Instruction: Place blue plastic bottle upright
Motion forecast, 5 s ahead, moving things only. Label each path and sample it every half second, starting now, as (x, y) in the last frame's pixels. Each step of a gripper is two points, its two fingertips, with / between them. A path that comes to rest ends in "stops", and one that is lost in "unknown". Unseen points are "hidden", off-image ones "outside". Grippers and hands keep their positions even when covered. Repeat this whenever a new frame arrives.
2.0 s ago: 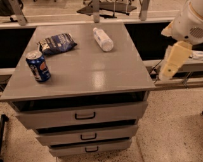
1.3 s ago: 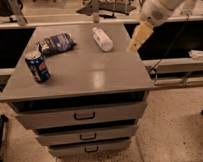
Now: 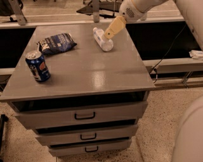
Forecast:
clear plastic water bottle: (103, 40) (103, 40) (103, 40) (103, 40) (103, 40) (102, 40) (101, 40) (103, 35) (106, 30) (108, 18) (109, 12)
robot gripper with yellow fingers: (104, 39)/(119, 15) (92, 32)/(111, 18) (86, 30)/(110, 24) (84, 30)/(112, 30) (85, 34)/(113, 32) (87, 38)/(111, 34) (90, 41)/(105, 35) (93, 35)/(106, 31) (96, 30)/(107, 26) (98, 18)/(107, 13) (101, 10)/(107, 7)

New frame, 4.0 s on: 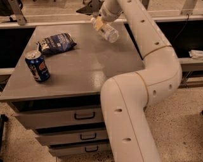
clear plastic water bottle: (106, 30) (108, 18) (109, 12) (109, 11) (108, 11) (114, 13) (120, 15) (127, 15) (138, 11) (124, 22) (119, 26)
robot gripper with yellow fingers: (96, 30)/(107, 26) (98, 18)/(107, 13) (101, 10)/(107, 7) (103, 7)/(107, 4) (101, 7)/(106, 5) (109, 10)/(113, 7) (116, 13)/(120, 10) (123, 13)/(127, 9) (134, 7)/(139, 2) (120, 22)/(125, 16) (115, 27)/(120, 21)

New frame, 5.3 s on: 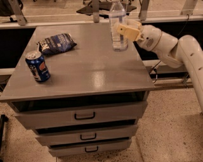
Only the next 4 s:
clear plastic water bottle: (119, 26) (118, 31) (118, 37) (119, 42) (120, 47) (122, 49) (125, 51) stops
robot gripper with yellow fingers: (115, 27)/(120, 21) (114, 34)/(120, 26) (114, 41)/(120, 33) (116, 47)/(121, 38) (117, 52)/(122, 43) (119, 55)/(125, 46) (121, 59)/(127, 50) (132, 67)/(134, 44) (144, 67)/(143, 39)

